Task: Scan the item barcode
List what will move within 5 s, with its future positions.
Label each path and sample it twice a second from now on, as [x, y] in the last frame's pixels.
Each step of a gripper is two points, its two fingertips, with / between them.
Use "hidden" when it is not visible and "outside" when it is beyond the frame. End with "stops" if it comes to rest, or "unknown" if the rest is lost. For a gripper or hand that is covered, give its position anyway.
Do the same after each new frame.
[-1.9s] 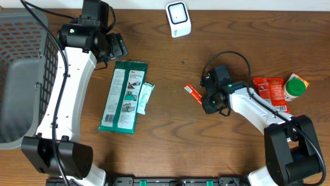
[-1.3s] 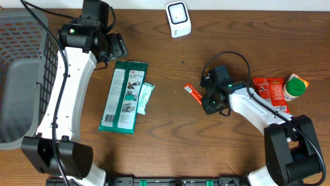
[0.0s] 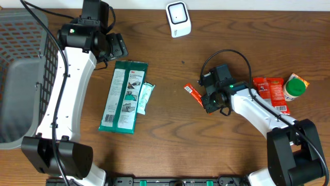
red stick sachet: [199, 98] [199, 98] [199, 97] [202, 96] [205, 95] [208, 93] [211, 90] [213, 93] [211, 93] hidden [202, 89]
robot's right gripper: [205, 104]/[210, 102] [205, 107]/[210, 105] [205, 108]/[209, 106] [206, 107]/[206, 107] [217, 105]/[217, 105] [216, 102]/[216, 102] [216, 102]/[216, 102] [216, 105]/[216, 105] [208, 105]/[214, 103] [203, 105]/[204, 105] [204, 103]/[204, 103]

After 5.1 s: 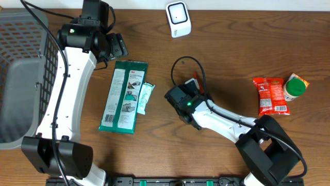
red stick sachet: [202, 89] [209, 89] hidden hidden [204, 92] [205, 93] [206, 94] [206, 94] [206, 94] [206, 94] [211, 79]
robot's right gripper: [207, 101]/[207, 101] [215, 99]/[215, 99] [209, 104]/[211, 103] [198, 105]/[208, 101] [212, 94]/[219, 93] [213, 107]/[215, 107] [213, 110]/[220, 109] [209, 101]/[220, 100] [205, 103]/[214, 102] [204, 104]/[211, 103] [212, 103]/[212, 103]

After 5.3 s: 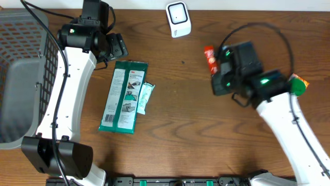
red stick sachet: [214, 70] [199, 42] [183, 13] [178, 14] [180, 18] [198, 7] [259, 13] [275, 42] [279, 74] hidden hidden
robot's right gripper: [216, 79]/[216, 79] [210, 34]/[210, 34] [186, 24]/[186, 24] [183, 27]/[183, 27] [184, 31]/[184, 31] [193, 25]/[193, 25] [262, 33]/[262, 33] [277, 70]/[277, 70] [281, 94]/[281, 94] [273, 98]/[273, 98] [264, 101]/[281, 97]

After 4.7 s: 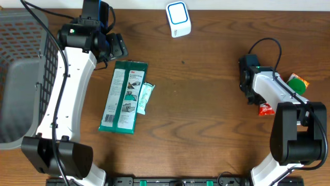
robot's right gripper: [269, 100]/[277, 98] [260, 100]/[277, 95] [185, 89]/[204, 84] [143, 95]/[162, 92] [132, 96]/[145, 96] [130, 107]/[141, 110] [125, 111]/[135, 114] [123, 109]/[132, 110] [131, 100]/[142, 98] [148, 92]/[160, 90] [149, 99]/[157, 97]

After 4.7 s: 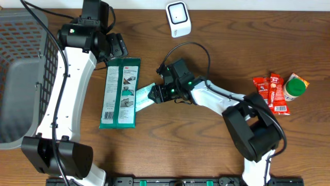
small mint-green wipes packet: [145, 97] [150, 97] [154, 96] [156, 96] [156, 96] [156, 96] [158, 96] [163, 95] [165, 92] [168, 89] [168, 89]
robot's right gripper: [149, 97]/[160, 94] [153, 99]/[158, 98] [171, 92]/[174, 92] [187, 89]/[197, 87] [176, 91]/[186, 89] [148, 96]/[160, 93] [137, 102]/[150, 99] [171, 103]/[184, 100] [196, 82]/[211, 81] [201, 83]/[218, 83] [176, 95]/[194, 92]

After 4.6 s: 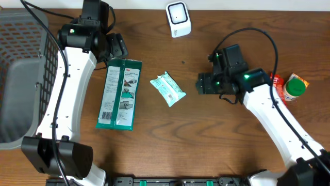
small mint-green wipes packet: [168, 89] [168, 89] [168, 89] [168, 89] [168, 89] [168, 89] [168, 89] [176, 86] [182, 83] stops
robot's right gripper: [197, 84]/[215, 84] [172, 96]/[190, 93] [168, 87]/[185, 84] [160, 85]/[176, 73] [161, 90]/[175, 79] [172, 87]/[185, 81] [160, 86]/[175, 76] [166, 87]/[180, 78] [177, 80]/[196, 71] [176, 82]/[194, 72] [178, 93]/[193, 88]

